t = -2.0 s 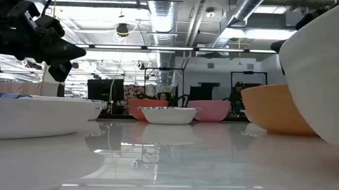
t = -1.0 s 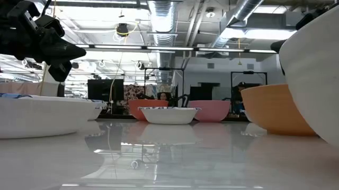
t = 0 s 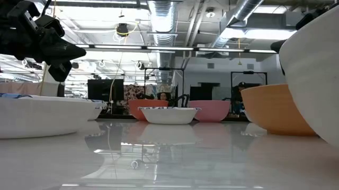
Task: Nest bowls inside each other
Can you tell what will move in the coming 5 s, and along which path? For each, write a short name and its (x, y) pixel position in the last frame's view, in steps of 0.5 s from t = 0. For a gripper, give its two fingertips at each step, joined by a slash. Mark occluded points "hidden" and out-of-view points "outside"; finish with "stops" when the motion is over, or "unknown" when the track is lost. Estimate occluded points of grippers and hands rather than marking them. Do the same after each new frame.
robot's left gripper: (84, 53)/(84, 53) (85, 53)/(85, 53) (90, 42)/(90, 42) (89, 11)/(87, 2) outside outside outside (112, 31)/(117, 22) (120, 74)/(129, 69) (144, 91)/(153, 86) (136, 89)/(148, 83)
robot's right gripper: (272, 58)/(271, 60) (273, 58)/(271, 60) (272, 58)/(271, 60) (272, 48)/(271, 50) (261, 50)/(261, 52) (268, 22)/(267, 24) (272, 14)/(272, 15) (256, 28)/(257, 29) (263, 42)/(266, 45) stops

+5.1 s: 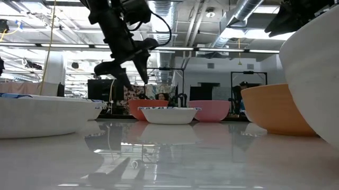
white bowl with blue patterned rim: (169, 116) (169, 116) (169, 116) (169, 116) (169, 116) (172, 114) (176, 112) (180, 109) (194, 86) (204, 66) (208, 58)
robot's left gripper: (132, 91)/(145, 84) (130, 93)/(145, 87) (132, 93)/(146, 86) (133, 95)/(147, 88) (132, 106)/(146, 98) (133, 110)/(148, 101) (136, 118)/(151, 108) (150, 116)/(153, 114) (172, 93)/(172, 93) (186, 71)/(186, 71) (186, 64)/(186, 64)
robot's right gripper: (263, 41)/(266, 45) (262, 41)/(266, 45) (267, 55)/(272, 57) (261, 63)/(267, 64) (261, 63)/(267, 65) (261, 63)/(267, 65) (261, 63)/(267, 65) (260, 63)/(267, 65) (257, 66)/(264, 70) (238, 49)/(248, 60) (236, 46)/(247, 58)

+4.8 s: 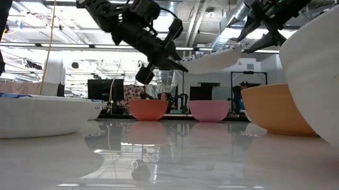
white bowl with blue patterned rim: (209, 60) (207, 55) (205, 51) (207, 52) (210, 52) (227, 60) (244, 67) hidden hidden hidden hidden
robot's left gripper: (187, 69)/(187, 69) (183, 58)/(183, 58) (183, 57)/(183, 57) (182, 59)/(183, 58) (178, 65)/(187, 52) (180, 56)/(189, 40) (179, 42)/(187, 25) (179, 38)/(187, 20) stops
robot's right gripper: (237, 47)/(247, 58) (230, 38)/(238, 52) (223, 53)/(232, 64) (224, 59)/(225, 60) (227, 63)/(227, 63) (236, 65)/(236, 65) (260, 75)/(260, 76) (277, 96)/(277, 96) (279, 109)/(279, 109) (284, 113)/(284, 113) (282, 116)/(283, 117)

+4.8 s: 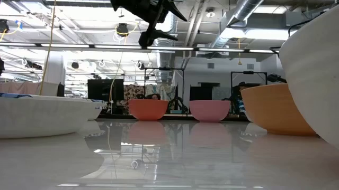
robot's left gripper: (178, 38)/(186, 21) (178, 38)/(186, 21) (178, 38)/(186, 21) (178, 39)/(186, 21) (179, 38)/(186, 20) (179, 38)/(186, 20) (176, 31)/(183, 14) (172, 31)/(179, 14) (170, 34)/(177, 17) (133, 62)/(143, 56) (107, 64)/(111, 66)
robot's right gripper: (282, 116)/(283, 116) (282, 116)/(285, 117) (277, 114)/(289, 119) (276, 107)/(291, 114) (278, 106)/(292, 113) (286, 103)/(302, 110) (269, 89)/(282, 97) (275, 104)/(291, 109) (273, 107)/(289, 113) (260, 82)/(271, 92) (262, 79)/(273, 89)

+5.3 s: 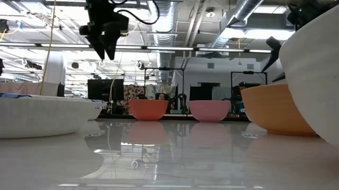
robot's left gripper: (104, 59)/(113, 59) (95, 71)/(104, 72) (85, 82)/(93, 84) (84, 93)/(91, 96) (83, 97)/(91, 99) (82, 97)/(89, 99) (82, 98)/(89, 99) (78, 102)/(83, 103) (78, 105)/(83, 106) (79, 105)/(83, 106) (77, 110)/(82, 111)

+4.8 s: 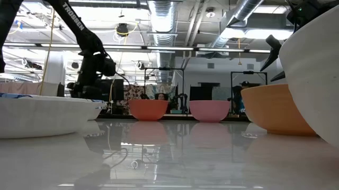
white bowl with blue patterned rim: (80, 112) (82, 112) (84, 112) (91, 109) (103, 91) (126, 78) (152, 67) (177, 55) (175, 59) stops
robot's left gripper: (76, 108)/(80, 111) (78, 110)/(81, 111) (79, 110)/(80, 110) (83, 104)/(83, 104) (99, 85)/(99, 85) (124, 69)/(124, 69) (152, 62)/(152, 62) (161, 58)/(161, 58) stops
robot's right gripper: (258, 78)/(269, 88) (258, 78)/(269, 88) (257, 77)/(268, 87) (256, 74)/(266, 85) (257, 76)/(267, 87) (251, 70)/(260, 81) (247, 65)/(255, 77) (227, 55)/(234, 67) (212, 46)/(219, 58) (199, 47)/(207, 58) (197, 50)/(205, 61)

